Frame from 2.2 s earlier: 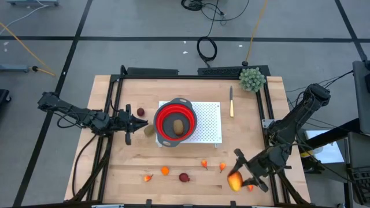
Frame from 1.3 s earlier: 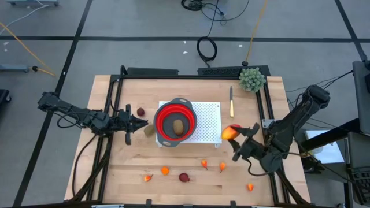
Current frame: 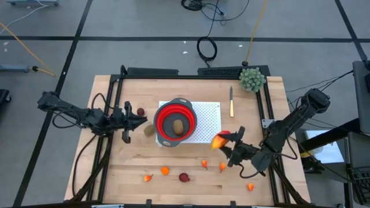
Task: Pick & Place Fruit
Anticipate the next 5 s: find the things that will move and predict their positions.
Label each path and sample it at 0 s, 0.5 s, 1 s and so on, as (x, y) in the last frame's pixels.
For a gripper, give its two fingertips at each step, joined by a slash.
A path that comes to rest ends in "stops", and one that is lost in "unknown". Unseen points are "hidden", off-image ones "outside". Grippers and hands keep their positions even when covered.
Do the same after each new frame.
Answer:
red-yellow mango: (221, 139) (220, 152) (220, 158) (220, 161) (219, 162) (218, 162) stops
robot's left gripper: (148, 119)/(148, 120) (161, 125)/(161, 126) (177, 131)/(178, 132) (195, 145)/(195, 146) (206, 163)/(206, 164) (208, 169)/(207, 170) (210, 164)/(209, 165) (211, 164)/(209, 168) (217, 157)/(213, 167) stops
robot's right gripper: (216, 144)/(218, 136) (216, 160)/(215, 150) (217, 164)/(215, 154) (218, 165)/(215, 155) (218, 169)/(213, 159) stops

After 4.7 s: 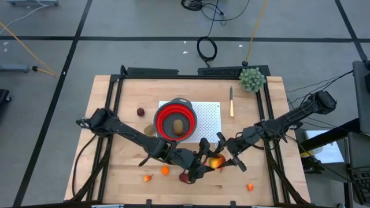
red-yellow mango: (217, 161) (216, 160) (215, 162) (211, 162) (209, 160) (210, 152) (205, 136) (196, 127) (187, 119) (179, 113) (174, 112)
robot's left gripper: (220, 157)/(215, 168) (219, 159)/(215, 166) (216, 161)/(213, 168) (212, 163)/(210, 169) (210, 159)/(208, 166) (210, 149)/(210, 159) (201, 125)/(204, 134) (183, 106)/(188, 113) (181, 105)/(185, 111) (176, 103)/(181, 108) (169, 103)/(174, 106)
robot's right gripper: (216, 167)/(211, 158) (217, 168)/(211, 158) (217, 168)/(210, 157) (217, 168)/(210, 157) (223, 164)/(217, 155) (222, 157)/(221, 155) (227, 159)/(227, 159) (232, 163)/(232, 163) (237, 170)/(237, 170) (244, 168)/(244, 168) (245, 162)/(245, 162)

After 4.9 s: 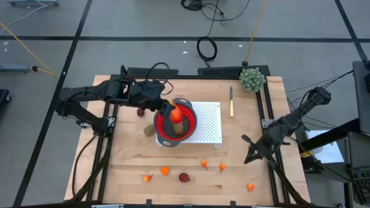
red-yellow mango: (174, 112) (171, 113) (171, 114) (172, 118) (172, 121) stops
robot's left gripper: (170, 103)/(175, 106) (166, 103)/(171, 105) (166, 105)/(173, 105) (167, 110)/(173, 109) (167, 114)/(174, 113) (168, 114)/(174, 114) (167, 112)/(175, 112) (166, 111)/(176, 112) (168, 110)/(177, 111) (170, 112)/(179, 113) (158, 99)/(165, 101)

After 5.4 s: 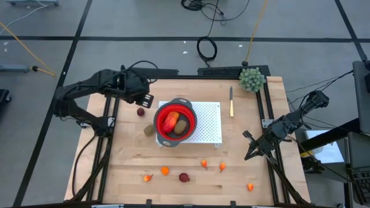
robot's left gripper: (140, 97)/(144, 99) (137, 101)/(137, 101) (139, 104)/(139, 104) (137, 105)/(138, 105) (137, 109)/(138, 109) (137, 108)/(140, 108) (132, 106)/(142, 107) (133, 107)/(143, 107) (135, 111)/(144, 111) stops

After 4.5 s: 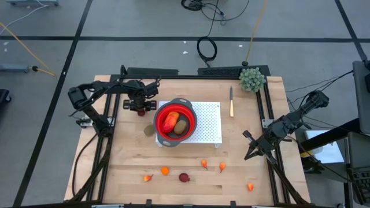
small dark red pomegranate: (141, 112) (139, 110) (137, 109) (135, 105) (132, 100) (129, 97) (137, 93) (141, 94) (148, 106) (156, 119) (151, 134)
robot's left gripper: (136, 112)/(144, 112) (137, 111)/(143, 112) (134, 110)/(139, 111) (132, 103)/(138, 103) (130, 96)/(135, 95) (128, 95)/(133, 94) (140, 89)/(143, 88) (145, 88)/(146, 89) (155, 99)/(155, 102) (160, 115)/(159, 120) (157, 131)/(154, 139)
robot's right gripper: (245, 160)/(245, 160) (245, 159)/(245, 159) (245, 159)/(245, 159) (235, 144)/(235, 144) (233, 132)/(233, 132) (236, 131)/(236, 131) (239, 136)/(239, 136) (239, 131)/(239, 131) (237, 125)/(237, 125) (236, 122)/(236, 122) (236, 122)/(236, 122)

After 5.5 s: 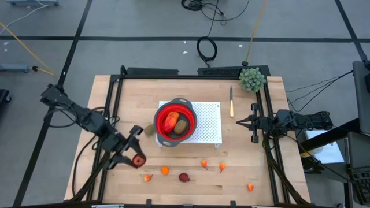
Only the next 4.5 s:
small dark red pomegranate: (139, 160) (144, 156) (150, 146) (149, 135) (150, 130) (155, 123) (162, 112) (164, 109) (159, 108) (157, 107)
robot's left gripper: (145, 160)/(138, 168) (146, 165)/(140, 173) (155, 140)/(150, 150) (153, 127)/(149, 136) (151, 122)/(147, 131) (159, 110)/(162, 117) (164, 107)/(170, 113) (165, 103)/(171, 109) (158, 102)/(165, 107) (155, 100)/(163, 105)

